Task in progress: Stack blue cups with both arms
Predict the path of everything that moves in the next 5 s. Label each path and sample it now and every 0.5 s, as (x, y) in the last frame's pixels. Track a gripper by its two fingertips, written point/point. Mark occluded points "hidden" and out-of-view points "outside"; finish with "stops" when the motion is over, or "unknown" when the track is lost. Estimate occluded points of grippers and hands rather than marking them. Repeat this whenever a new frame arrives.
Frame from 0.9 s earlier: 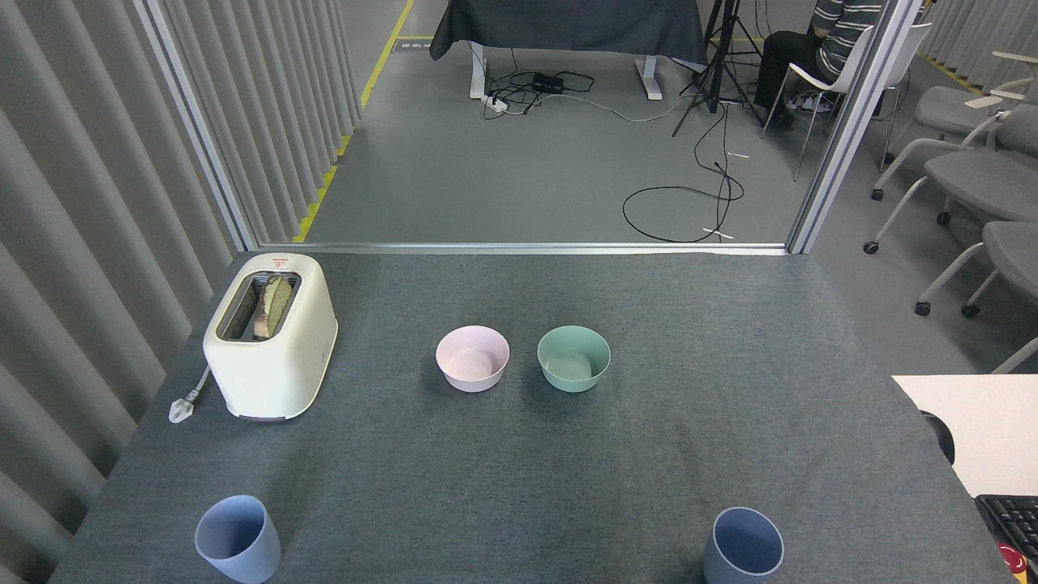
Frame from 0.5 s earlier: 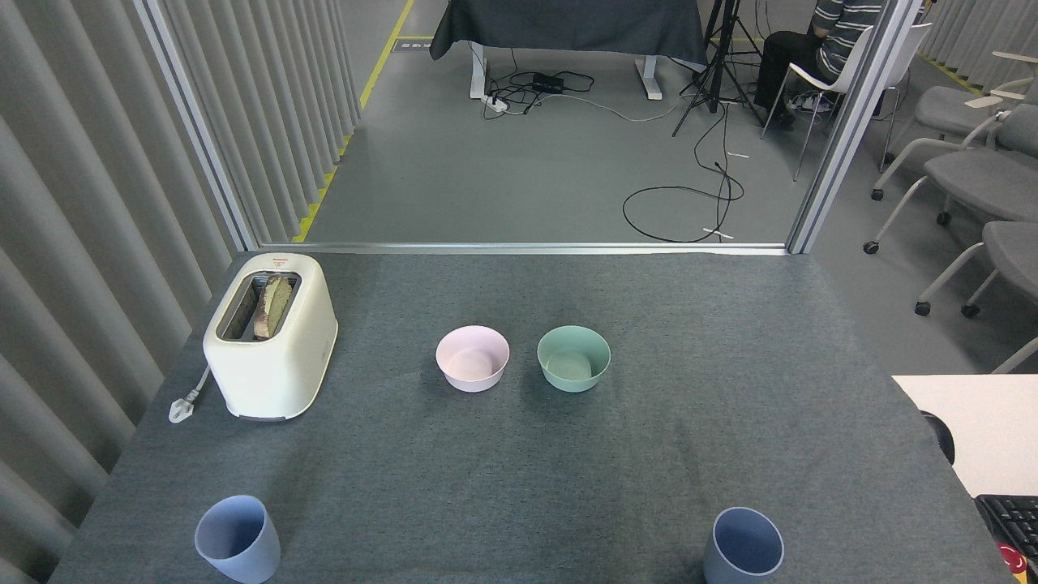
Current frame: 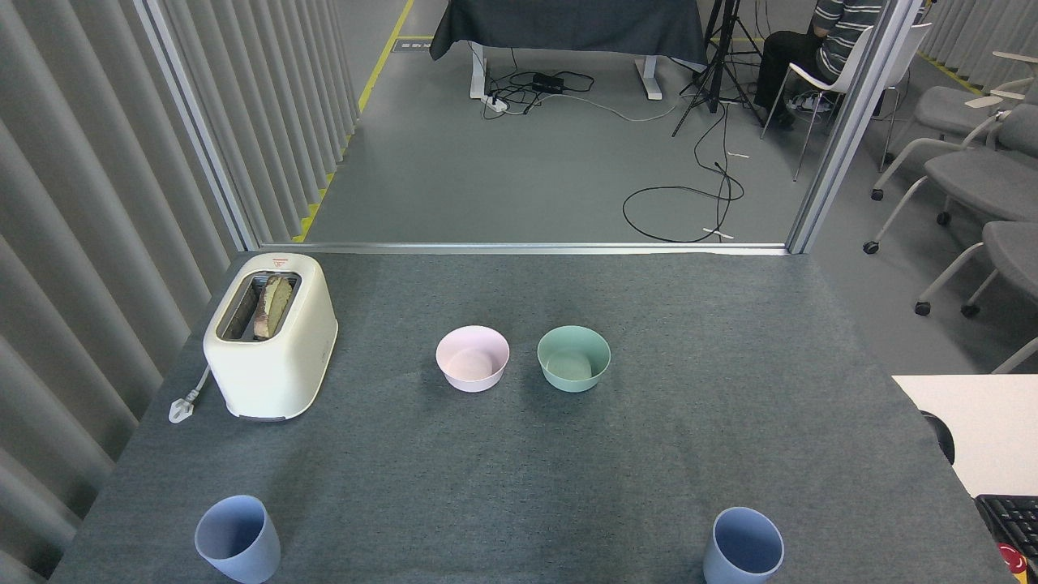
blue cup: (238, 539) (238, 539) (238, 539) (242, 532) (347, 516) (458, 518) (476, 522) stops
robot's left gripper: outside outside (215, 565)/(288, 559) (242, 534)/(283, 531) (335, 509)/(372, 515) (472, 517)/(505, 532) (458, 519)/(520, 547) (448, 543)/(513, 571) outside outside outside
robot's right gripper: outside outside outside outside outside outside outside outside outside outside (783, 567)/(712, 571)

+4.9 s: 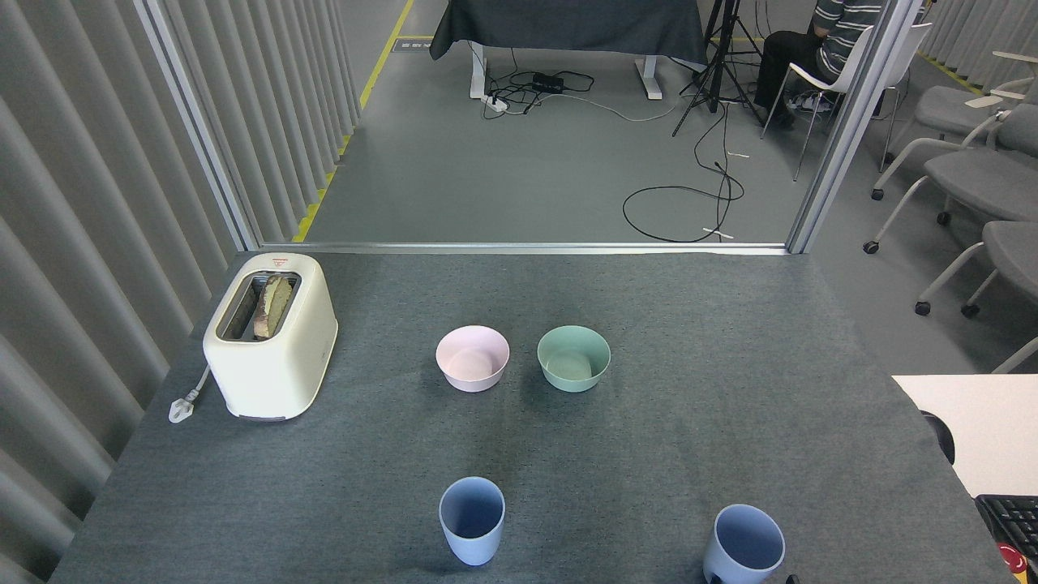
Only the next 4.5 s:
blue cup: (744, 547) (740, 543) (725, 539) (593, 428) (458, 452) (462, 475) (466, 490) (469, 501) stops
robot's right gripper: (785, 571)/(714, 575) (760, 547)/(692, 553) (730, 530)/(689, 536) (605, 418)/(564, 430) (473, 436)/(426, 461) (479, 462)/(430, 487) (495, 466)/(428, 500) (503, 442)/(430, 472) (702, 478)/(631, 490) outside

